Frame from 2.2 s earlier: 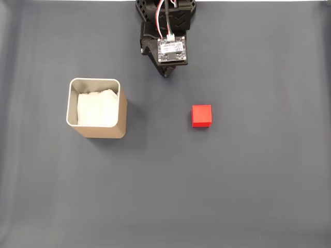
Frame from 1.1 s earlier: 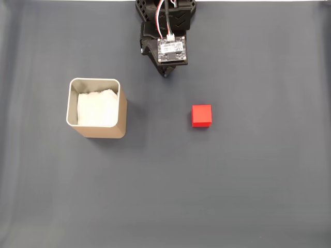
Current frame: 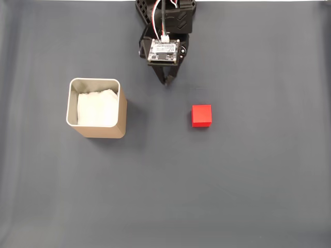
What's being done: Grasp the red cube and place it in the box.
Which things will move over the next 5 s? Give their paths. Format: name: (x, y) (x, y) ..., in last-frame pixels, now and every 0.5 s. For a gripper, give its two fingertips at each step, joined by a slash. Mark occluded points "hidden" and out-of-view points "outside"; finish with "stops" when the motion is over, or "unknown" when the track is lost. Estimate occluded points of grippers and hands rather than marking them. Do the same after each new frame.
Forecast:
black gripper: (164, 84)/(168, 84) (173, 80)/(177, 81) (183, 77)/(187, 78) (194, 74)/(198, 75) (204, 77)/(211, 77) (200, 91)/(223, 86) (192, 107)/(232, 94) (188, 112)/(230, 98) (188, 114)/(229, 103) (187, 116)/(228, 107) (186, 116)/(226, 107)

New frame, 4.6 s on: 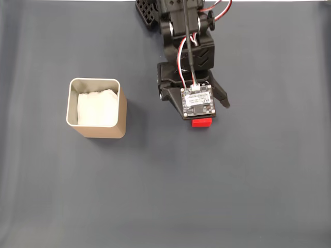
red cube: (202, 116) (202, 116) (202, 116) (200, 116) (199, 117) (198, 117) (197, 116) (190, 114) (158, 110) (126, 106) (109, 104)
black gripper: (187, 117)/(228, 107) (186, 116)/(226, 107) (186, 117)/(226, 107) (188, 118)/(218, 112) (189, 118)/(211, 116) (189, 118)/(208, 117) (187, 116)/(207, 115) (179, 114)/(201, 114) (147, 110)/(171, 113) (115, 106)/(141, 112) (97, 103)/(124, 112)

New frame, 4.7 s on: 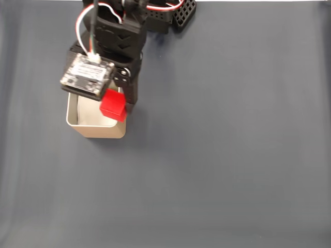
red cube: (114, 105) (106, 104) (99, 103) (92, 102) (89, 100) (98, 100) (102, 103) (97, 109) stops
black gripper: (102, 105)/(129, 112) (94, 102)/(121, 112) (87, 99)/(114, 111) (80, 97)/(106, 111) (77, 94)/(103, 108) (78, 92)/(115, 112) (79, 92)/(130, 114) (79, 91)/(144, 111) (77, 91)/(135, 115) (95, 118)/(98, 119) (149, 119)/(154, 121)

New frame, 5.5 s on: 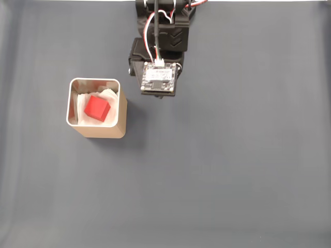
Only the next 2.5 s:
black gripper: (158, 98)/(161, 98) (159, 85)/(162, 85) (161, 81)/(164, 82) (161, 78)/(164, 79) stops

